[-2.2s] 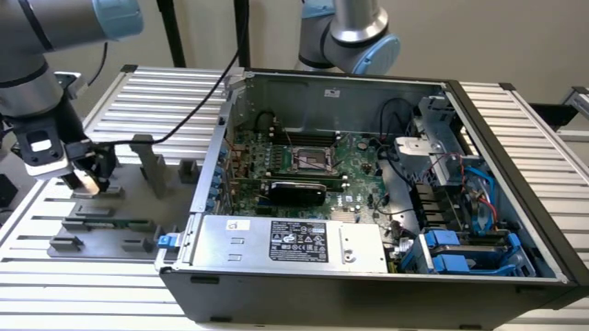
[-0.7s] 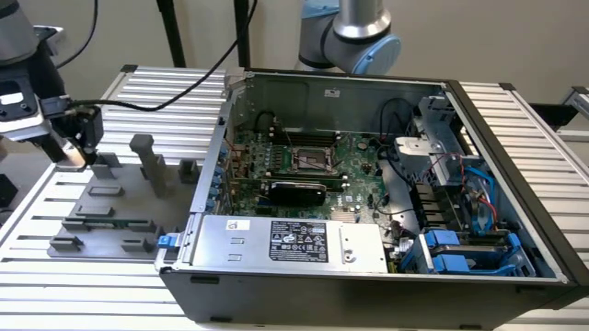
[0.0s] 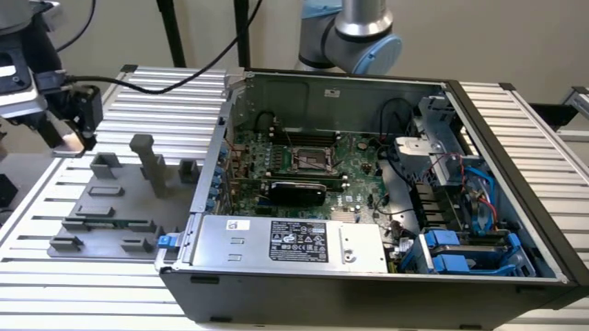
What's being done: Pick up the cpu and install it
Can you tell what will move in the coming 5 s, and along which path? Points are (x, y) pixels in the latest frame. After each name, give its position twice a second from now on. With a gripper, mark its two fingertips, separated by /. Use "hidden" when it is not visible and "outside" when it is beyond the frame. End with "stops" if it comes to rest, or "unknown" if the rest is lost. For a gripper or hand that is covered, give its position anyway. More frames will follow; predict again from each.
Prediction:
square silver CPU: (70, 145) (77, 134) (85, 122) (96, 110) (111, 102) (125, 94) (140, 85) (155, 77) (174, 74) (194, 73) (214, 72)
gripper: (92, 149)/(61, 148) (100, 138)/(68, 137) (110, 127)/(77, 125) (121, 114)/(87, 112) (133, 101)/(97, 98) (146, 87)/(109, 85) (162, 80)/(125, 77) (180, 78)/(143, 76) (199, 78)/(162, 76) (218, 78)/(182, 75) (237, 77)/(201, 74)

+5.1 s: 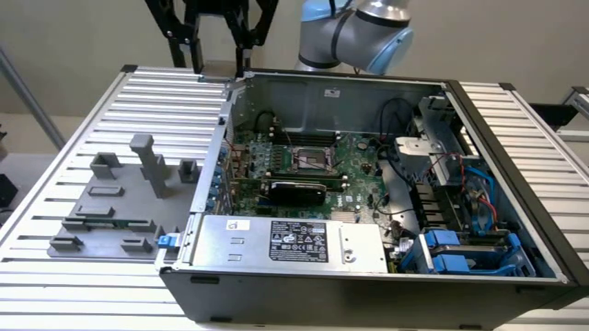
square silver CPU: (218, 72) (238, 70) (256, 69) (271, 69) (285, 69) (295, 70) (304, 72) (312, 74) (321, 76) (325, 80) (326, 85)
gripper: (240, 77)/(205, 74) (259, 75)/(224, 73) (276, 74)/(242, 72) (290, 73)/(257, 71) (302, 72)/(271, 70) (313, 73)/(283, 71) (323, 74)/(294, 72) (330, 75)/(302, 73) (335, 79)/(308, 78) (339, 84)/(312, 82) (339, 89)/(312, 87)

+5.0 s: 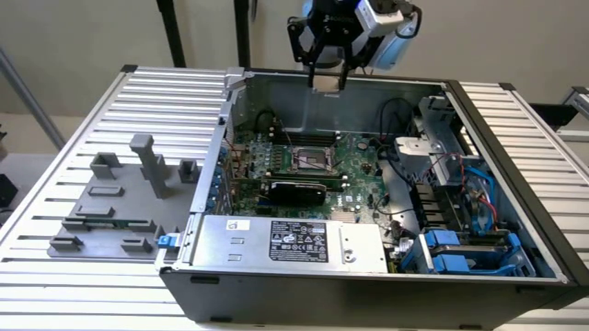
square silver CPU: (326, 85) (325, 88) (325, 91) (325, 94) (325, 94) stops
gripper: (339, 89)/(312, 87) (338, 93)/(312, 91) (337, 97)/(311, 95) (337, 98)/(311, 96) (337, 98)/(311, 96) (337, 98)/(311, 96) (337, 98)/(311, 96) (337, 99)/(311, 96) (337, 101)/(311, 97) stops

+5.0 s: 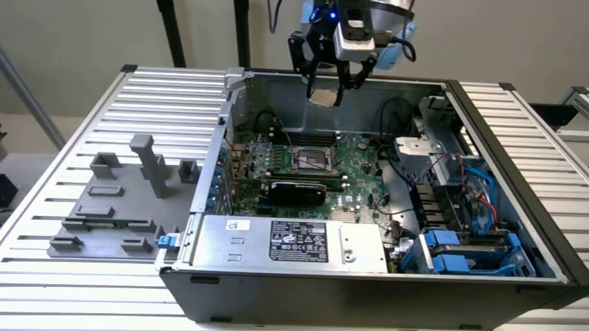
square silver CPU: (323, 98) (322, 100) (322, 102) (322, 104) (321, 107) (321, 109) (320, 112) (320, 114) (320, 116) stops
gripper: (336, 105)/(312, 98) (335, 108)/(312, 99) (335, 110)/(312, 101) (334, 113)/(313, 103) (333, 115)/(313, 104) (332, 118)/(314, 106) (331, 121)/(315, 108) (330, 123)/(315, 110) (329, 126)/(316, 112) (328, 128)/(317, 114) (326, 131)/(318, 115)

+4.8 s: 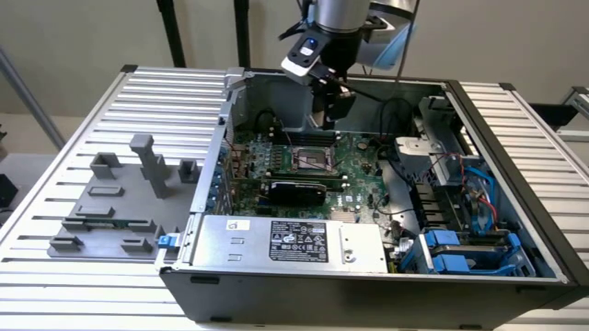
square silver CPU: (319, 120) (320, 122) (320, 125) (320, 127) (318, 131) (316, 134) (313, 138) (312, 141) (312, 145) (312, 148) (312, 150)
gripper: (327, 130)/(318, 115) (326, 132)/(318, 117) (324, 134)/(319, 119) (323, 136)/(320, 121) (323, 139)/(320, 124) (320, 143)/(318, 127) (314, 147)/(313, 131) (313, 151)/(311, 135) (312, 153)/(311, 137) (312, 156)/(311, 140) (312, 159)/(311, 143)

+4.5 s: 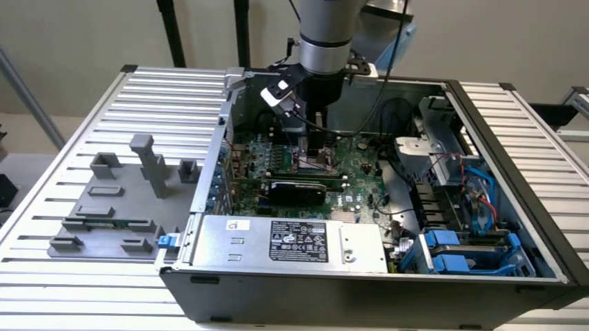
gripper: (312, 156)/(311, 140) (312, 159)/(311, 143) (312, 161)/(311, 146) (313, 164)/(312, 148) (313, 165)/(312, 150) stops

